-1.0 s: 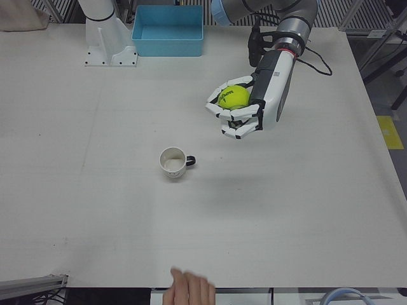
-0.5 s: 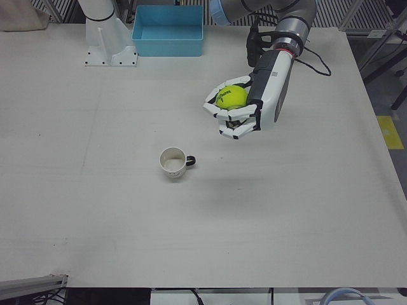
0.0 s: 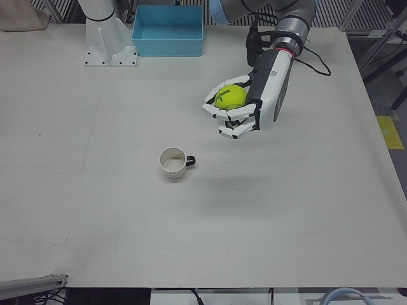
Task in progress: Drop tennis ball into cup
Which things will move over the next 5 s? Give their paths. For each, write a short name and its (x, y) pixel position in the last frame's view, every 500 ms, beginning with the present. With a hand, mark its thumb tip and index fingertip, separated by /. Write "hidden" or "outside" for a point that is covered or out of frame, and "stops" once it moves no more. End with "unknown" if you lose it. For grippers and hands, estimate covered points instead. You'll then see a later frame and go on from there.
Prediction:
yellow tennis ball: (231, 99) (228, 100) (220, 101) (198, 105) (175, 109) (166, 121) (161, 135) (158, 139) (158, 140) (166, 151) (174, 161)
robot hand: (205, 102)/(202, 106) (202, 103)/(199, 106) (196, 104)/(192, 108) (177, 106)/(171, 111) (159, 108)/(150, 114) (151, 118)/(142, 125) (148, 132)/(139, 139) (143, 133)/(136, 160) (146, 130)/(144, 177) (173, 124)/(187, 177) (200, 119)/(230, 177)

